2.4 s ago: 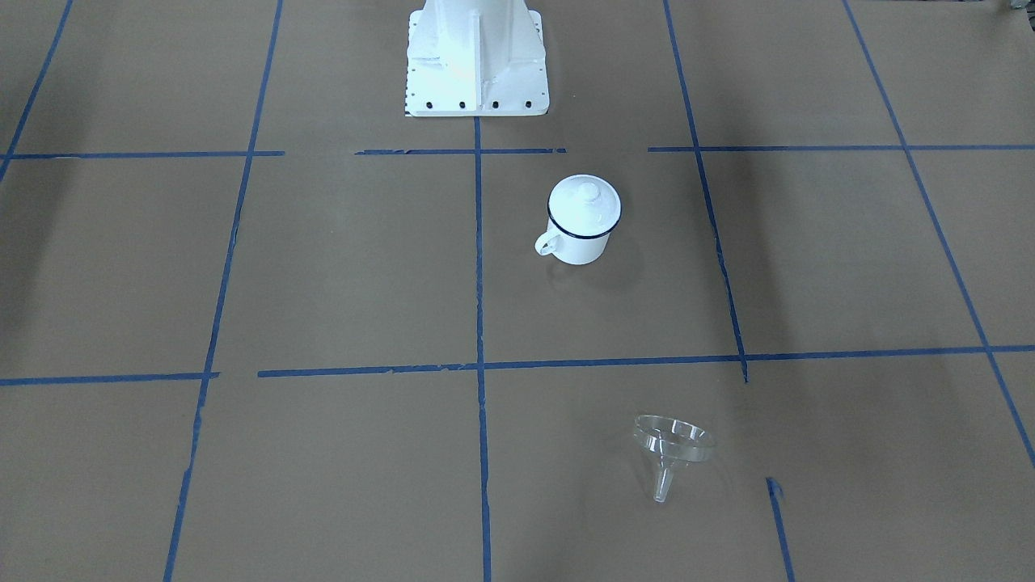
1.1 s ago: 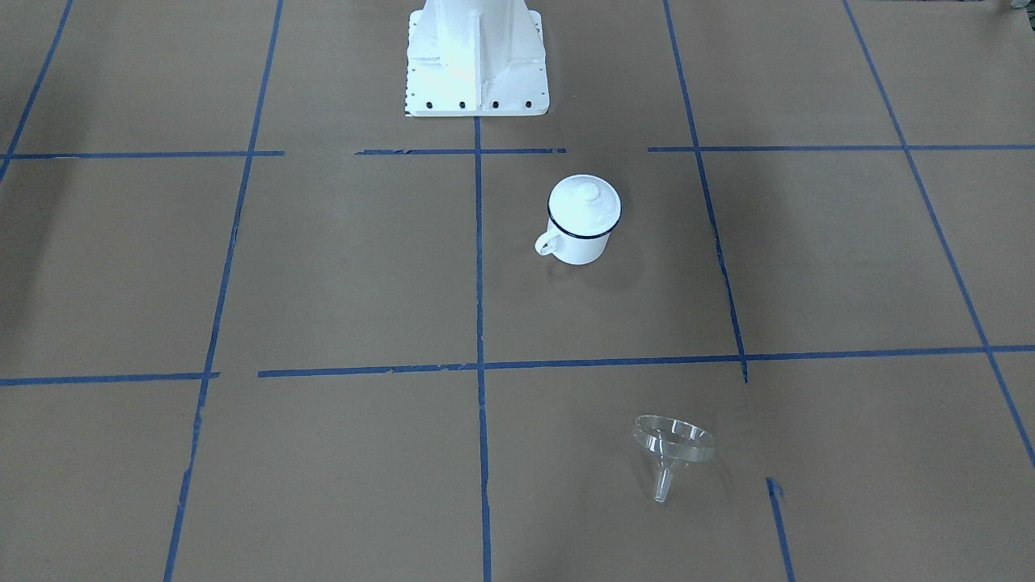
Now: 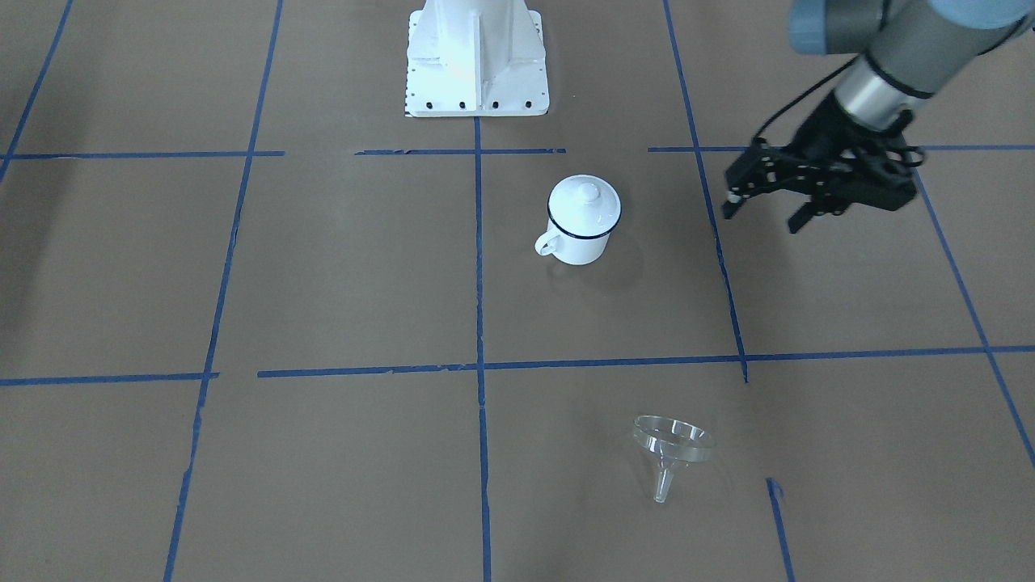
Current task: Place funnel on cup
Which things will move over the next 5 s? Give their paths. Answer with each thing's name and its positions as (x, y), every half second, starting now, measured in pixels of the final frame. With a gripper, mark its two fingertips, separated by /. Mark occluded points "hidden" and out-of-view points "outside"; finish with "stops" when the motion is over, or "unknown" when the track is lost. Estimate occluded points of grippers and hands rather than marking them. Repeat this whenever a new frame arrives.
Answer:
white round lid: (584, 202) (584, 202) (584, 202) (584, 202) (584, 202) (584, 202) (597, 207) (634, 219) (670, 231) (685, 237) (683, 239)
robot's left gripper: (767, 225)/(706, 213) (624, 187)/(564, 188) (608, 190)/(551, 195) (608, 192)/(555, 197) (602, 196)/(568, 200) (604, 197)/(573, 200) (608, 187)/(586, 190) (683, 158)/(658, 157) (711, 198)/(688, 196) (704, 238)/(684, 235) (701, 237)/(681, 234)

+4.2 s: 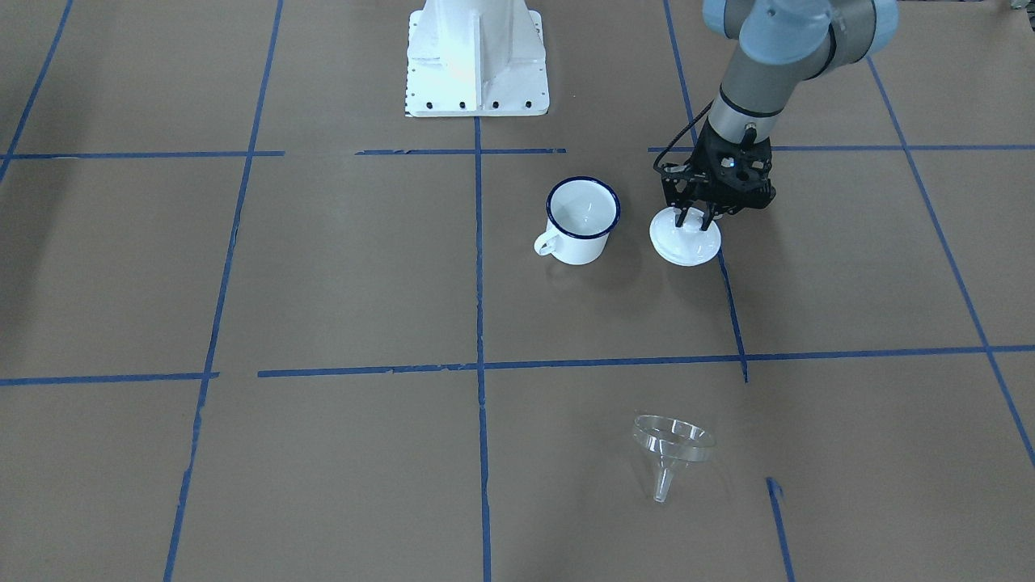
clear funnel: (671, 446) (671, 446) (671, 446) (671, 446) (671, 446) (671, 446) (671, 446) (671, 446) (668, 444) (647, 427) (625, 410)
robot's left gripper: (704, 226)/(683, 223) (703, 238)/(683, 235) (703, 236)/(677, 231) (702, 233)/(647, 232) (656, 287)/(625, 298) (643, 357)/(633, 375) (676, 399)/(678, 420) (681, 438)/(685, 466) (680, 455)/(682, 472) (688, 471)/(689, 472) (652, 440)/(652, 441)

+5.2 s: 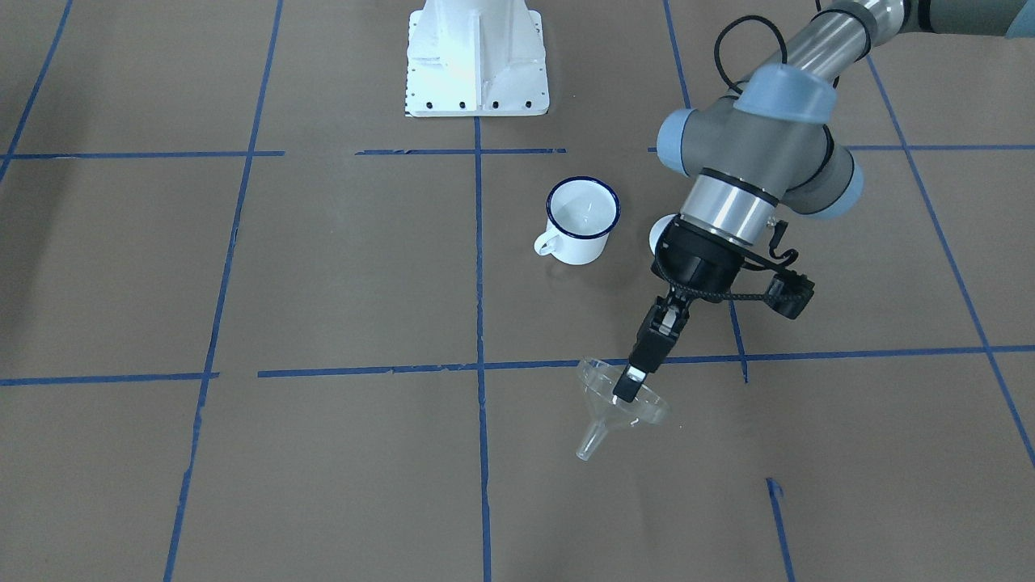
clear funnel: (616, 403) (615, 295) (613, 187) (613, 164) (604, 177) (590, 193) (587, 198) stops
robot's left gripper: (624, 398)/(624, 399) (597, 262)/(595, 263) (586, 165)/(584, 166) (582, 169)/(580, 170) (561, 184)/(559, 185) (561, 202)/(559, 202) (560, 210)/(558, 211) (561, 210)/(557, 211) (575, 204)/(544, 214) (673, 184)/(607, 189) (920, 214)/(838, 204)

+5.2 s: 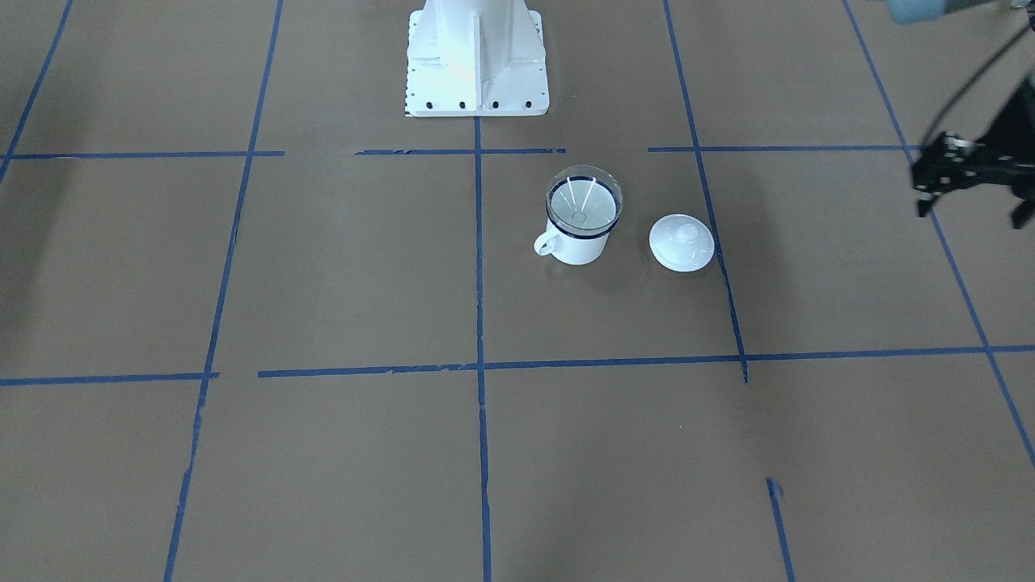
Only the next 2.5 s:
robot's left gripper: outside/(961, 213) outside outside outside outside outside

